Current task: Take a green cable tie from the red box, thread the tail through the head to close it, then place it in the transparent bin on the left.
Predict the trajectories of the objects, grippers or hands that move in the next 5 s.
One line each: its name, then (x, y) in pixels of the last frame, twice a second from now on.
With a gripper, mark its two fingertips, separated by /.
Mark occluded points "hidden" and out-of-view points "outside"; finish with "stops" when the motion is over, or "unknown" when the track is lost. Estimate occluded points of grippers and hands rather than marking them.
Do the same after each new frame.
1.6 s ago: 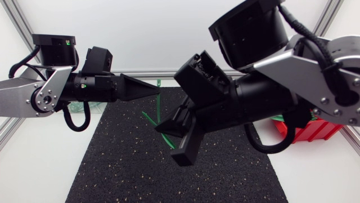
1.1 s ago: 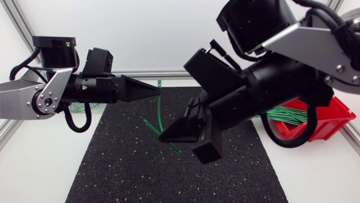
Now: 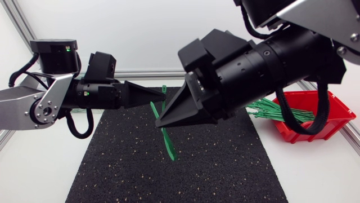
green cable tie: (165, 125) (165, 121) (166, 118) (171, 116) (174, 110) (175, 107) (176, 107) (175, 105) stops
left gripper: (166, 98)/(166, 96) (165, 94)/(165, 92) (166, 92)/(166, 90) (171, 92)/(171, 89) (171, 84)/(171, 82) (172, 82)/(172, 80) (174, 87)/(174, 84) stops
right gripper: (155, 123)/(157, 126) (155, 106)/(157, 109) (156, 93)/(157, 95) (161, 92)/(162, 95) (166, 90)/(167, 92) (167, 85)/(168, 87) (168, 77)/(169, 79) (168, 74)/(169, 76) (169, 76)/(170, 78) stops

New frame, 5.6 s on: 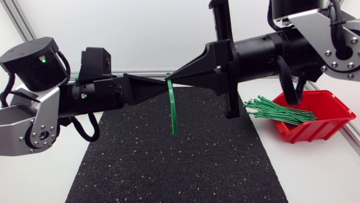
green cable tie: (173, 104) (173, 104) (173, 101) (178, 102) (182, 103) (178, 104) (177, 104) (173, 100) (173, 105) (172, 110) (172, 112)
left gripper: (172, 86)/(172, 84) (172, 85)/(172, 83) (171, 82)/(171, 80) (178, 82)/(178, 80) (182, 85)/(182, 82) (180, 88)/(180, 86) (177, 88)/(177, 86) (173, 86)/(173, 83) (174, 90)/(174, 88) (174, 95)/(174, 93) (174, 97)/(174, 95)
right gripper: (165, 79)/(167, 81) (166, 76)/(168, 78) (165, 75)/(167, 77) (171, 72)/(172, 74) (174, 71)/(176, 74) (173, 75)/(175, 77) (171, 75)/(174, 78) (172, 67)/(176, 79) (176, 61)/(179, 79) (174, 68)/(177, 83) (172, 75)/(174, 83)

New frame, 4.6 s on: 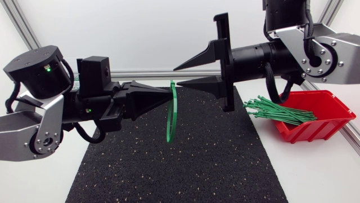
green cable tie: (172, 111) (172, 112) (171, 114) (173, 116) (176, 116) (155, 95) (97, 54) (71, 45) (74, 82) (77, 94) (77, 95)
left gripper: (174, 96)/(174, 94) (174, 97)/(174, 95) (173, 100)/(173, 97) (175, 104)/(175, 102) (175, 104)/(176, 102) (150, 85)/(151, 83) (87, 45)/(89, 44) (60, 35)/(62, 35) (46, 39)/(66, 40) (29, 27)/(58, 31) (6, 18)/(39, 25)
right gripper: (173, 70)/(176, 83) (171, 76)/(174, 83) (170, 83)/(172, 85) (170, 88)/(172, 91) (175, 89)/(180, 94) (192, 89)/(204, 95) (209, 78)/(229, 80) (228, 68)/(254, 69) (247, 59)/(275, 59) (279, 47)/(310, 47) (309, 48)/(344, 48)

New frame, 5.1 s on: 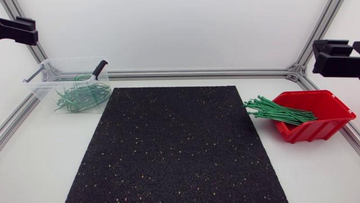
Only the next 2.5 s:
left gripper: (2, 17)/(35, 24) (1, 49)/(35, 53) (0, 80)/(34, 81) (21, 111)/(55, 112) (38, 126)/(69, 126) (38, 126)/(69, 126)
right gripper: (315, 48)/(351, 48) (320, 71)/(355, 71) (326, 93)/(359, 93) (325, 101)/(358, 101) (310, 112)/(347, 111) (296, 117)/(330, 116)

